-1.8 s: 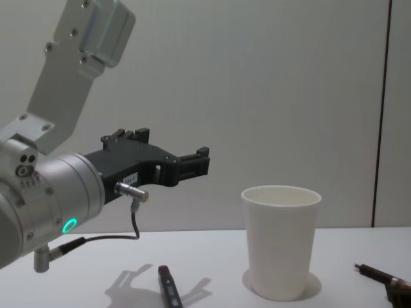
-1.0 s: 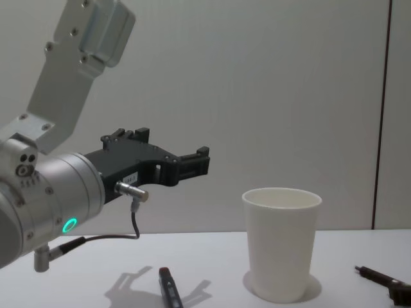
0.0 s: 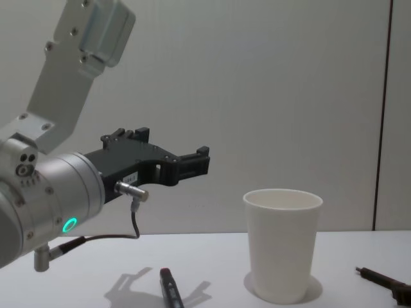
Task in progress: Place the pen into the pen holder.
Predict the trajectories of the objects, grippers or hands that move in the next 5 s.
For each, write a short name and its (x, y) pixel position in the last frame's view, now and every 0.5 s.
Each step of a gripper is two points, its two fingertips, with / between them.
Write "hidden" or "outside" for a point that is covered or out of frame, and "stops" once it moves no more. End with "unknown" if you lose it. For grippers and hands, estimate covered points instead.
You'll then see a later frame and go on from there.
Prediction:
black ballpoint pen: (403, 285) (403, 285) (403, 285) (403, 285) (405, 285) (407, 285) (410, 282) (410, 267) (409, 234) (394, 176) (355, 148)
right gripper: (396, 292)/(410, 280) (396, 291)/(410, 280) (396, 290)/(410, 280) (397, 289)/(410, 280) (400, 286)/(410, 280) (403, 285)/(410, 280) (407, 282)/(410, 277) (407, 268)/(410, 262) (405, 233)/(410, 228) (385, 171)/(398, 169) (345, 141)/(358, 139)

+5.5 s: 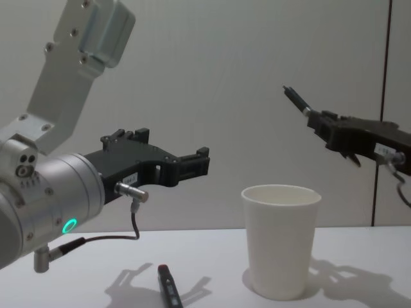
black ballpoint pen: (321, 126) (299, 121) (277, 130) (268, 142) (266, 150) (269, 179) (284, 228) stops
right gripper: (311, 119)/(324, 116) (290, 115)/(302, 112) (267, 124)/(279, 119) (259, 138)/(271, 132) (257, 147)/(269, 141) (252, 154)/(271, 144) (241, 158)/(280, 142) (250, 151)/(298, 135) (297, 128)/(349, 121) (321, 129)/(374, 124) (342, 148)/(398, 143)

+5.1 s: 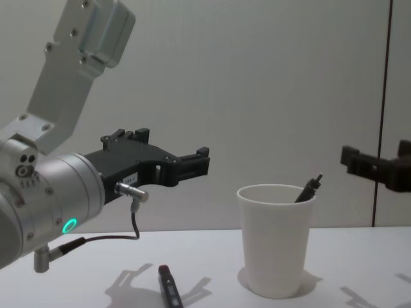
left gripper: (145, 134)/(204, 153) (145, 134)/(204, 153) (144, 137)/(204, 156) (143, 151)/(203, 170) (139, 182)/(202, 200) (140, 216)/(205, 234) (153, 250)/(220, 267) (158, 269)/(226, 287) (154, 287)/(222, 303) (148, 297)/(214, 307) (150, 298)/(204, 307)
right gripper: (345, 155)/(402, 148) (353, 165)/(409, 157) stops

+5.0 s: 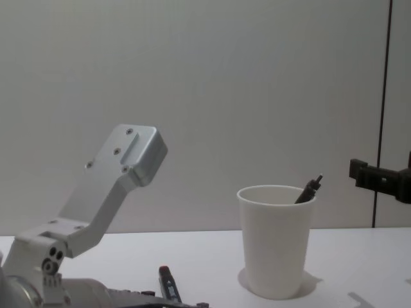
black marker with red ends: (172, 299) (172, 299) (170, 300) (171, 304) (159, 280) (147, 256) (137, 223) (139, 157) (183, 127) (227, 97) (266, 92)
left gripper: (150, 298)/(204, 307) (153, 298)/(200, 307) (153, 298)/(195, 307) (159, 301)/(179, 306) (149, 275)/(168, 281) (140, 250)/(157, 255) (131, 216)/(147, 222) (126, 153)/(143, 160) (168, 125)/(185, 132) (209, 96)/(227, 104) (246, 93)/(263, 100)

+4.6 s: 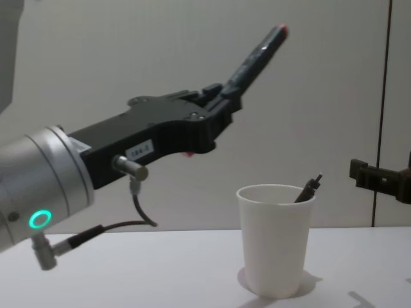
black marker with red ends: (236, 90) (273, 92) (309, 93) (321, 95) (324, 96) stops
left gripper: (218, 90)/(235, 98) (253, 93)/(270, 100) (288, 96)/(306, 103) (299, 98)/(317, 105) (302, 99)/(319, 105) stops
right gripper: (354, 167)/(410, 158) (354, 167)/(410, 158) (354, 167)/(410, 158) (354, 155)/(410, 149) (364, 137)/(410, 141) (381, 118)/(410, 136) (387, 82)/(410, 122) (377, 61)/(398, 113) (356, 52)/(379, 110) (336, 44)/(360, 106) (318, 40)/(343, 105)

